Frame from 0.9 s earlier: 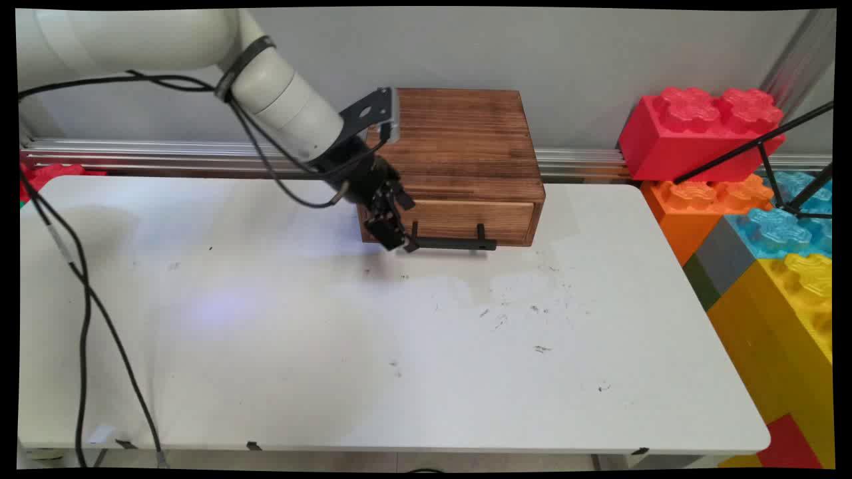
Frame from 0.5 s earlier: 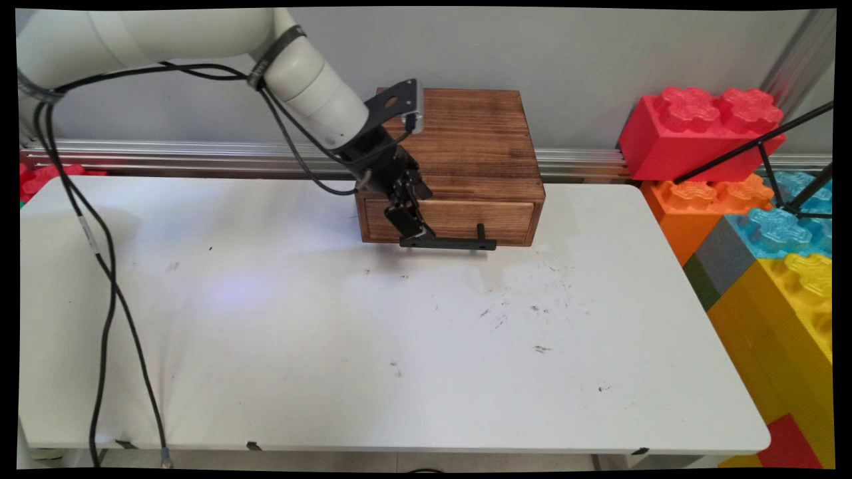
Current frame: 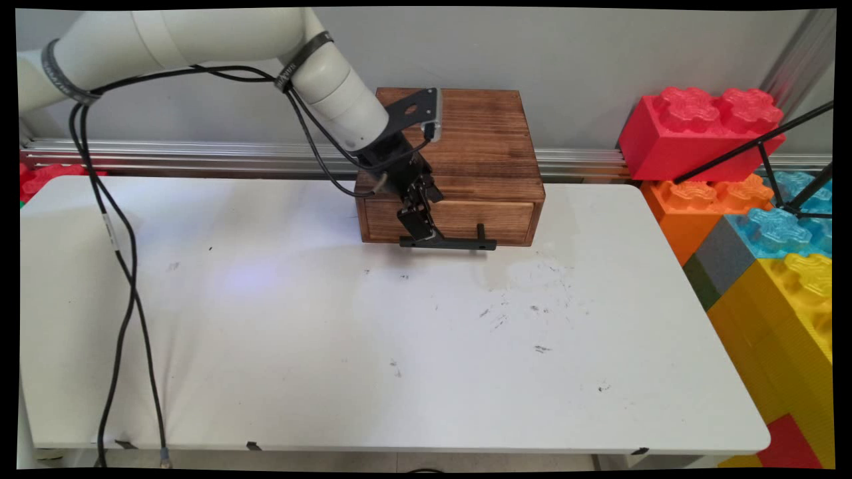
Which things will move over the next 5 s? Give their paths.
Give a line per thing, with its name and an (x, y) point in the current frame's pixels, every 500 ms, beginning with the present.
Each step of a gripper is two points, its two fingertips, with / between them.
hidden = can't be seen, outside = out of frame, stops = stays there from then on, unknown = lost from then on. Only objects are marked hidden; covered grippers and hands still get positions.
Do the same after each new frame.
wooden drawer with black handle: (447, 177) (447, 177) (447, 177) (447, 177) (447, 177) (447, 177) (447, 177) (447, 178) (447, 182) (448, 190) (449, 200)
black robot gripper: (438, 238)/(438, 197) (437, 248)/(438, 207) (435, 256)/(437, 215) (436, 263)/(437, 222) (439, 269)/(442, 227) (441, 272)/(445, 230) (441, 277)/(444, 234) (442, 283)/(443, 238) (443, 292)/(443, 245) (445, 303)/(444, 255) (446, 315)/(445, 266)

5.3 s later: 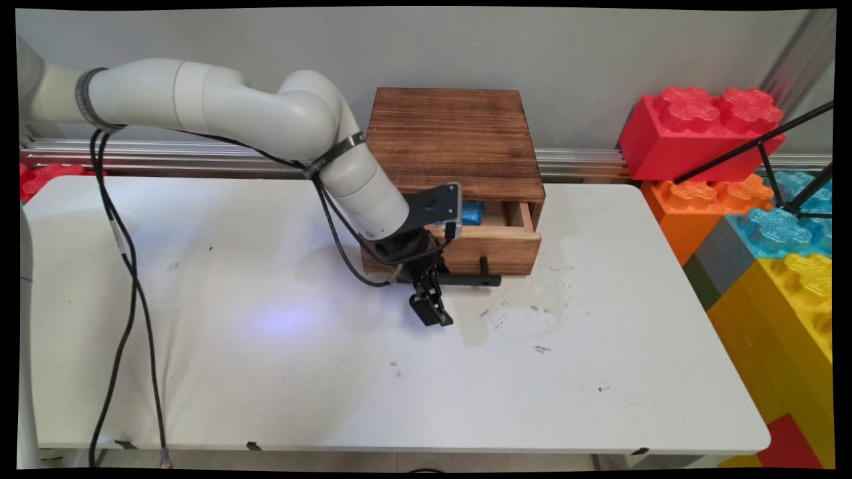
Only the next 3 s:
wooden drawer with black handle: (450, 205) (451, 217) (452, 229) (453, 242) (453, 251) (454, 261) (454, 270)
blue wrapped packet: (450, 209) (450, 221) (451, 232) (451, 244) (451, 253) (451, 262) (451, 270)
black robot gripper: (447, 322)/(446, 271) (446, 339)/(446, 286) (446, 356)/(445, 301) (445, 374)/(445, 316) (444, 388)/(444, 328) (444, 403)/(444, 341) (443, 415)/(443, 351)

